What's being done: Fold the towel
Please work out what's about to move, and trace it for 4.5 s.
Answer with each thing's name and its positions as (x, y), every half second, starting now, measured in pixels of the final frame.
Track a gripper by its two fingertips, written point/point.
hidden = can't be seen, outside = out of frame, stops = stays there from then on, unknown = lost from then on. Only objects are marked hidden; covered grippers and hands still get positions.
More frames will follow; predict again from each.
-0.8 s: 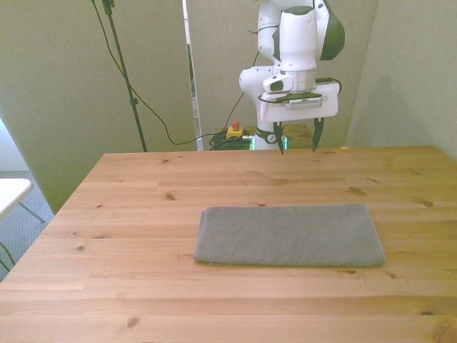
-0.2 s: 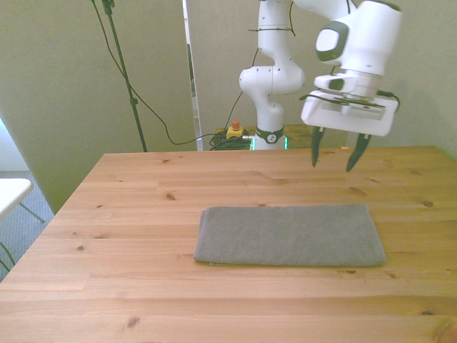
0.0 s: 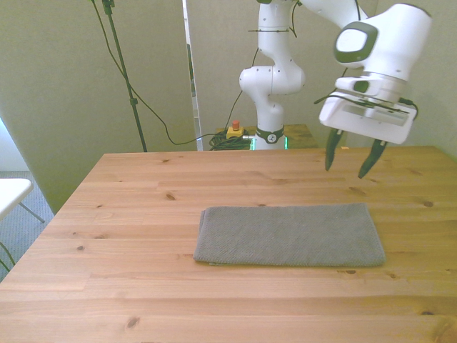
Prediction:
gray towel: (288, 235) (288, 235) (288, 235) (288, 235) (288, 235) (288, 234) (288, 227) (271, 218) (240, 220) (227, 222)
gripper: (332, 168)/(362, 176) (363, 191)/(383, 201) (355, 199)/(376, 209) (341, 204)/(364, 215) (339, 204)/(360, 213) (341, 206)/(352, 209) (346, 190)/(348, 191) (279, 152)/(279, 152) (220, 156)/(221, 156) (207, 168)/(207, 168)

